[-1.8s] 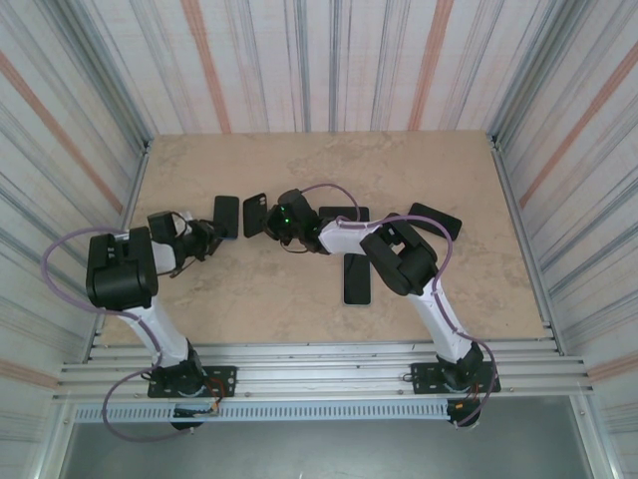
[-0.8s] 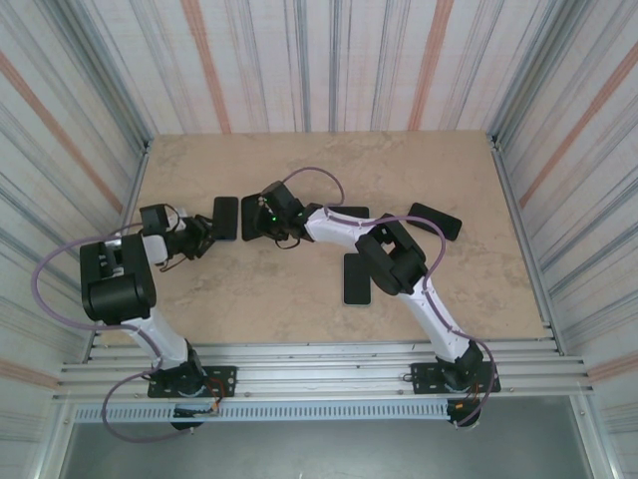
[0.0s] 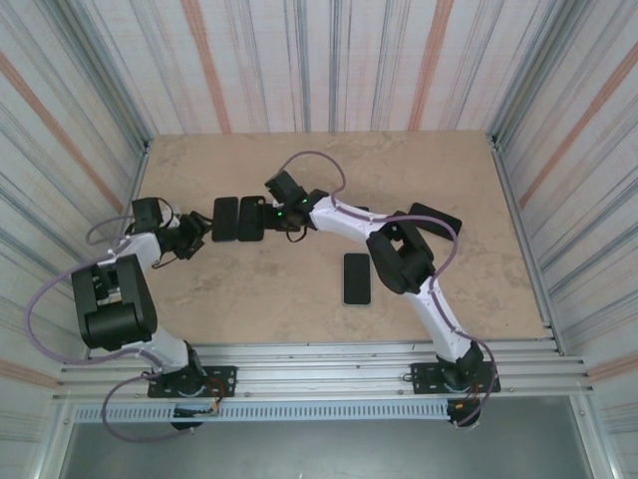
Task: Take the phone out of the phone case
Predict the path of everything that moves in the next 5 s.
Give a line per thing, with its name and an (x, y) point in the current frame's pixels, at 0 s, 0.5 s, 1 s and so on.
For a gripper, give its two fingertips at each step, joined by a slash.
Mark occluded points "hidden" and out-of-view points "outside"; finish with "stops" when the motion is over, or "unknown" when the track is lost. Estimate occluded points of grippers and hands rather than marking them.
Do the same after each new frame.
black-screen phone with silver edge: (344, 217) (344, 217) (344, 217) (344, 217) (344, 217) (344, 217) (343, 215) (339, 209) (328, 204) stops
light blue phone case: (344, 217) (344, 217) (344, 217) (344, 217) (344, 217) (344, 217) (343, 215) (339, 209) (328, 204) stops
robot's left gripper: (204, 242)/(216, 223) (234, 233)/(254, 215) (260, 234)/(279, 215) (266, 234)/(285, 215) (269, 231)/(288, 212) (272, 232)/(291, 214) (274, 233)/(293, 215) (277, 227)/(295, 210) (291, 213)/(304, 200) (304, 205)/(308, 201) (307, 201)/(308, 199)
robot's right gripper: (254, 223)/(279, 224) (306, 204)/(332, 192) (335, 221)/(349, 196) (341, 225)/(351, 200) (337, 227)/(345, 203) (338, 230)/(342, 205) (341, 229)/(344, 210) (339, 227)/(342, 206) (325, 215)/(329, 193) (320, 217)/(324, 196) (319, 220)/(326, 193)

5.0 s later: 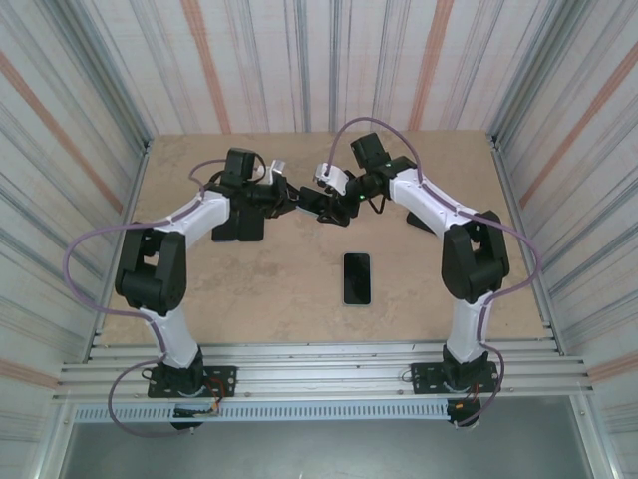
black-screen phone with silver edge: (324, 206) (307, 166) (319, 163) (324, 158) (333, 153) (326, 145) (314, 161) (308, 168) (309, 162) (318, 155) (317, 152)
light blue phone case: (324, 206) (307, 167) (319, 164) (324, 159) (333, 153) (326, 145) (314, 161) (308, 168) (309, 162) (318, 155) (317, 152)
robot's left gripper: (307, 201)/(308, 199) (293, 169)/(294, 167) (304, 170)/(304, 167) (308, 166)/(308, 164) (303, 175)/(305, 157) (289, 150)/(299, 139) (303, 156)/(308, 148) (309, 157)/(310, 154) (306, 150)/(307, 148) (309, 146)/(309, 143) (307, 143)/(307, 140)
robot's right gripper: (319, 220)/(326, 193) (321, 188)/(345, 180) (325, 164)/(332, 177) (321, 161)/(323, 167) (329, 156)/(329, 158) (325, 151)/(325, 152) (312, 169)/(312, 171) (308, 174)/(308, 176) (314, 174)/(314, 181) (307, 186)/(310, 191) (311, 180)/(312, 183)

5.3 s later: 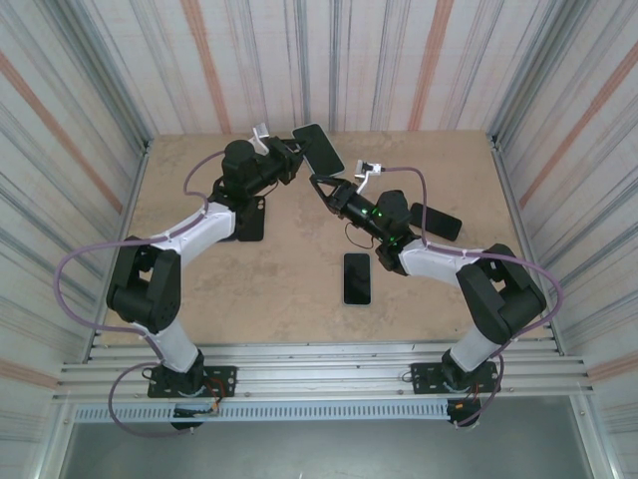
black-screen phone with silver edge: (319, 151) (318, 151) (321, 152) (318, 151) (307, 138) (308, 138) (311, 141) (310, 143) stops
light blue phone case: (319, 151) (318, 151) (321, 152) (318, 152) (307, 138) (308, 138) (311, 141) (310, 143) stops
robot's left gripper: (309, 143)/(309, 140) (308, 142)/(308, 140) (313, 145)/(312, 142) (308, 144)/(308, 141) (296, 129)/(296, 127) (306, 123)/(306, 123) (307, 126)/(307, 126) (309, 129)/(309, 129) stops
robot's right gripper: (312, 178)/(313, 180) (313, 178)/(313, 179) (319, 181)/(320, 182) (319, 180)/(322, 182) (337, 184)/(346, 184) (330, 191)/(332, 184) (320, 194)/(320, 188) (317, 190)/(318, 185) (316, 191)/(316, 187) (319, 191)/(318, 188) (320, 193)/(320, 190)

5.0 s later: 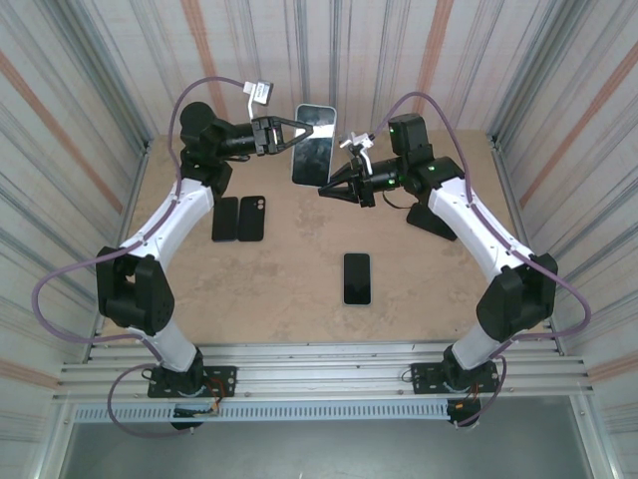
black-screen phone with silver edge: (314, 146) (319, 144) (325, 150) (324, 150) (324, 150) (322, 151) (329, 148) (329, 147) (328, 151) (326, 156) (324, 161)
light blue phone case: (314, 146) (319, 145) (326, 153) (325, 153) (324, 153) (322, 153) (329, 150) (329, 150) (328, 155) (326, 161) (324, 168)
robot's left gripper: (312, 130)/(311, 130) (318, 130)/(317, 129) (324, 136)/(324, 136) (318, 134)/(318, 132) (317, 136)/(317, 134) (320, 147)/(321, 135) (308, 165)/(311, 145) (322, 187)/(322, 165) (326, 179)/(325, 162) (321, 176)/(321, 163) (315, 170)/(315, 168)
robot's right gripper: (320, 193)/(320, 190) (323, 189)/(324, 186) (323, 180)/(324, 173) (326, 173)/(328, 173) (328, 164)/(328, 165) (328, 165)/(328, 165) (333, 161)/(334, 162) (333, 161)/(333, 162) (329, 164)/(329, 164) (325, 170)/(325, 171) (324, 175)/(325, 176)

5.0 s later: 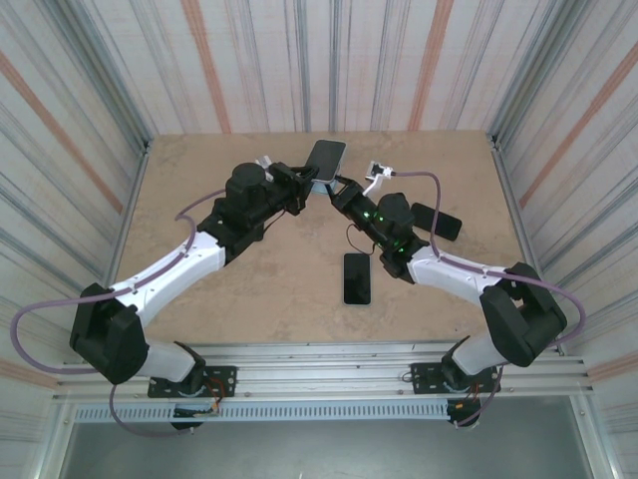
black-screen phone with silver edge: (324, 161) (324, 156) (310, 166) (290, 195) (287, 202) (286, 209) (286, 214) stops
light blue phone case: (324, 168) (324, 169) (328, 173) (333, 182) (326, 193) (320, 204) (316, 205) (313, 209) stops
robot's left gripper: (315, 170)/(315, 168) (318, 163)/(318, 160) (295, 169)/(296, 166) (283, 210)/(283, 208) (280, 220)/(281, 218) (283, 216)/(283, 214) (282, 232)/(285, 223) (277, 238)/(282, 222) stops
robot's right gripper: (324, 175)/(325, 176) (322, 179)/(323, 180) (338, 186)/(339, 187) (330, 199)/(331, 201) (324, 209)/(326, 211) (322, 215)/(323, 217) (318, 213)/(319, 215) (316, 218)/(317, 219) (313, 221)/(315, 222) stops

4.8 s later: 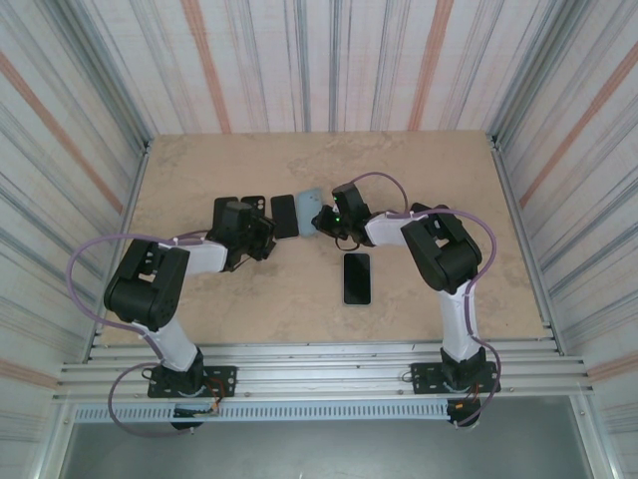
black phone in pale case: (357, 278) (357, 278) (357, 278) (357, 278) (357, 278) (357, 278) (357, 278) (358, 277) (359, 274) (350, 245) (345, 235)
robot's left gripper: (274, 241)/(280, 223) (278, 240)/(283, 221) (275, 239)/(281, 220) (273, 236)/(279, 218) (261, 225)/(272, 204) (275, 239)/(293, 218) (282, 244)/(300, 223) (279, 242)/(297, 221) (279, 242)/(297, 222) (305, 228)/(320, 214) (328, 216)/(341, 210)
robot's right gripper: (313, 221)/(318, 223) (312, 220)/(322, 223) (312, 220)/(325, 223) (312, 219)/(328, 222) (321, 207)/(343, 210) (338, 255)/(372, 258) (341, 278)/(374, 280) (340, 279)/(369, 280) (341, 277)/(367, 278) (337, 246)/(362, 248) (333, 235)/(356, 237)

